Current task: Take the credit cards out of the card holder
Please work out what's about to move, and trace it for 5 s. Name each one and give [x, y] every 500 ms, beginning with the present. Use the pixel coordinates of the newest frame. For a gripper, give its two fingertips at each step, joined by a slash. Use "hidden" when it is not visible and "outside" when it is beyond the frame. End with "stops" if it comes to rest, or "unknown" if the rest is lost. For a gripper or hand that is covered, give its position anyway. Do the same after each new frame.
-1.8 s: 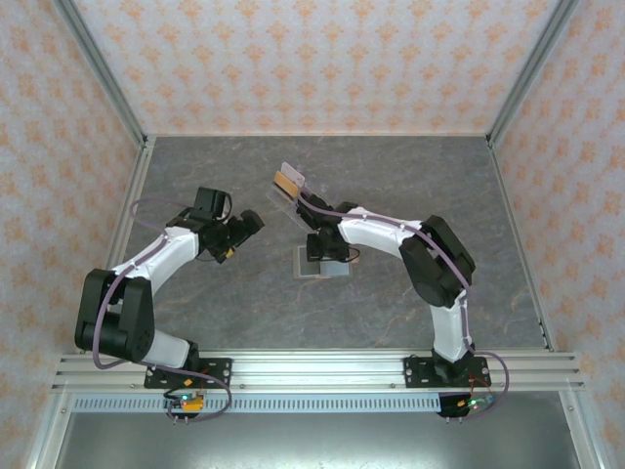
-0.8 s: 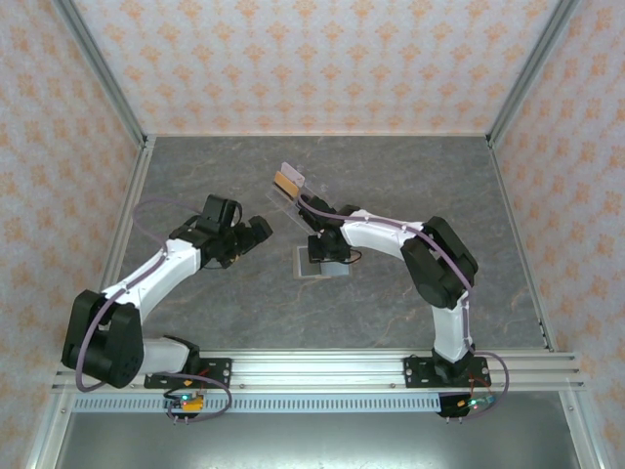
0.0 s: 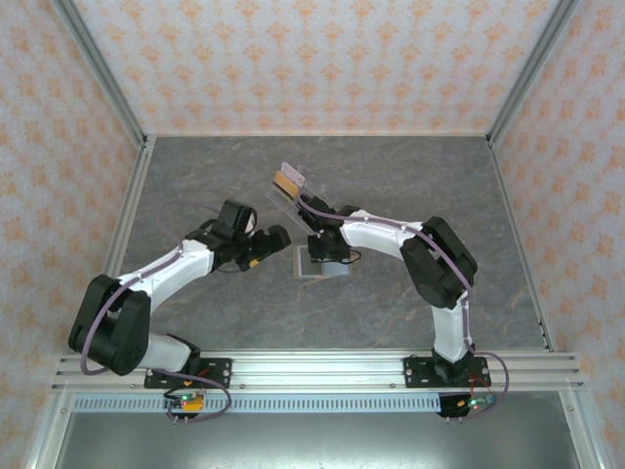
black credit card: [311, 261] [311, 261] [311, 261] [311, 261] [313, 260] [315, 257] [325, 258] [333, 258] stops
robot's left gripper: [262, 258]/[287, 243] [286, 260]/[295, 255] [297, 261]/[304, 257] [298, 260]/[305, 257] [303, 259]/[306, 257] [309, 254]/[316, 251] [328, 245]/[341, 238] [327, 245]/[337, 239] [316, 251]/[323, 247] [317, 253]/[323, 250] [320, 255]/[325, 253]
robot's right gripper: [319, 257]/[328, 257] [321, 257]/[327, 257] [321, 258]/[327, 257] [321, 258]/[327, 257] [321, 258]/[327, 257] [329, 239]/[345, 241] [351, 232]/[367, 236] [347, 238]/[353, 239] [340, 252]/[344, 253] stops

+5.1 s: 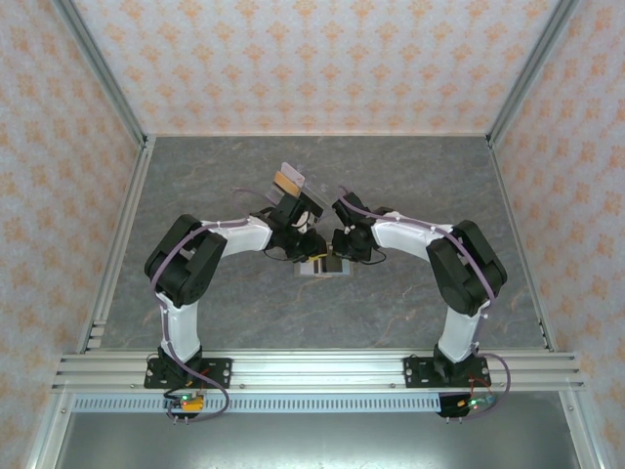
black credit card: [333, 258] [333, 257] [331, 256] [325, 254] [315, 230] [306, 200] [309, 193] [315, 192] [314, 195] [311, 199] [308, 203]
robot's left gripper: [321, 256]/[326, 254] [323, 254]/[326, 253] [323, 253]/[325, 252] [320, 250]/[320, 250] [297, 227]/[297, 227] [296, 199]/[296, 199] [298, 190]/[298, 190] [279, 212]/[293, 197] [241, 234]/[268, 216] [238, 239]/[267, 223] [243, 241]/[271, 225]
robot's right gripper: [338, 254]/[343, 256] [338, 255]/[343, 256] [339, 254]/[343, 255] [338, 254]/[343, 255] [320, 224]/[341, 230] [310, 201]/[326, 213] [313, 188]/[317, 196] [323, 194]/[323, 194] [314, 194]/[314, 194] stops

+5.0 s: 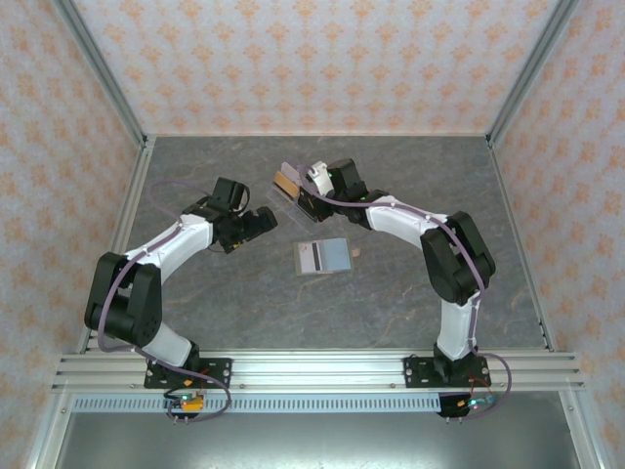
robot's left gripper: [243, 241]/[271, 225] [245, 242]/[273, 226] [246, 241]/[274, 224] [254, 243]/[282, 227] [266, 250]/[295, 235] [278, 252]/[301, 240] [296, 251]/[305, 247] [304, 250]/[308, 248] [302, 251]/[304, 250] stops
robot's right gripper: [314, 199]/[314, 199] [309, 198]/[316, 193] [314, 187]/[331, 181] [325, 235]/[335, 238] [320, 248]/[324, 250] [321, 250]/[324, 251] [319, 246]/[322, 247] stops

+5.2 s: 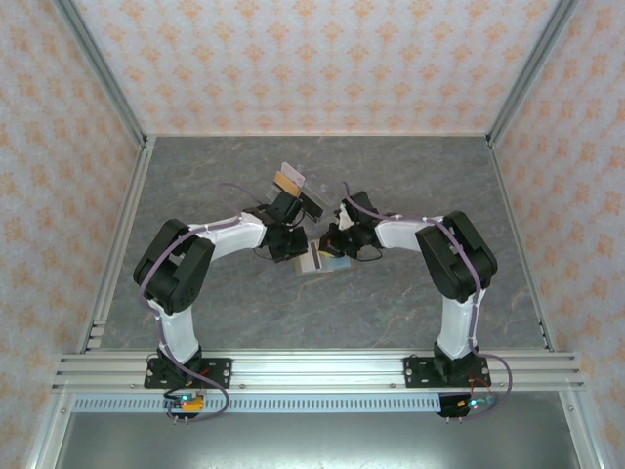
pale pink card with black stripe: [310, 257] [312, 255] [312, 255] [312, 255] [317, 251] [325, 243] [319, 232] [317, 222] [316, 212] [312, 203] [306, 191]
robot's left gripper: [301, 253]/[303, 253] [301, 253]/[304, 252] [302, 253]/[303, 253] [302, 254]/[302, 253] [300, 254]/[305, 252] [294, 242]/[310, 235] [300, 230]/[317, 217] [311, 210]/[315, 206] [311, 200]/[311, 200] [304, 188]/[304, 188] [252, 216]/[272, 193]
robot's right gripper: [319, 250]/[319, 250] [323, 248]/[323, 248] [323, 248]/[325, 249] [321, 249]/[324, 251] [327, 249]/[327, 249] [334, 238]/[334, 238] [327, 225]/[327, 225] [327, 214]/[327, 214] [323, 201]/[326, 207] [317, 200]/[317, 202] [308, 193]/[308, 193]

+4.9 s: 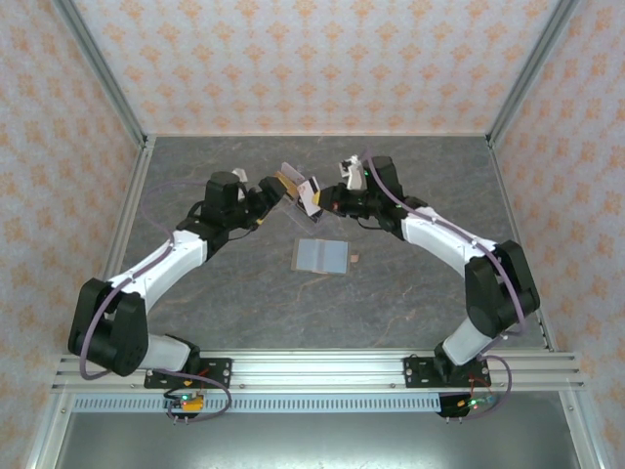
pale pink card with black stripe: [310, 195] [294, 175] [290, 168] [291, 171] stops
robot's left gripper: [268, 209]/[285, 189] [225, 236]/[248, 213] [225, 240]/[249, 219] [227, 242]/[251, 221] [227, 242]/[251, 221] [229, 243]/[253, 222] [251, 240]/[278, 227] [289, 248]/[301, 245] [294, 256]/[304, 253] [298, 258]/[304, 257] [307, 257]/[311, 255]
robot's right gripper: [315, 201]/[315, 201] [295, 180]/[295, 180] [292, 172]/[292, 172] [295, 174]/[295, 174] [292, 172]/[297, 168] [302, 182]/[318, 177] [330, 235]/[348, 239] [331, 247]/[345, 252] [334, 251]/[347, 255] [333, 250]/[344, 253] [330, 247]/[339, 250]

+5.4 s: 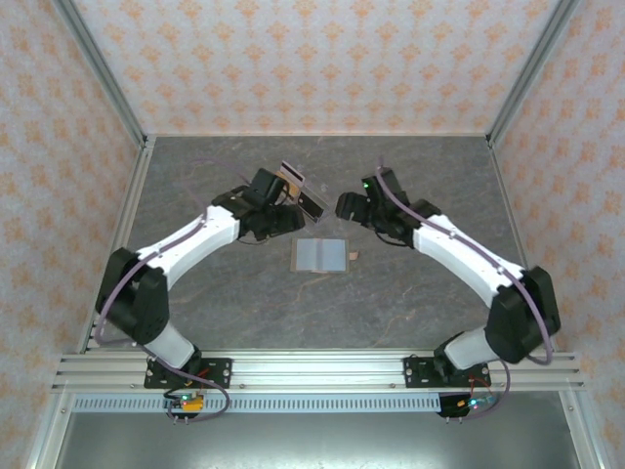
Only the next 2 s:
robot's left gripper: [275, 230]/[298, 223] [179, 217]/[215, 202] [152, 239]/[187, 225] [171, 224]/[206, 216] [184, 225]/[218, 220]
robot's right gripper: [343, 207]/[372, 215] [411, 182]/[449, 194] [445, 218]/[478, 235] [432, 213]/[466, 224] [425, 215]/[458, 224]

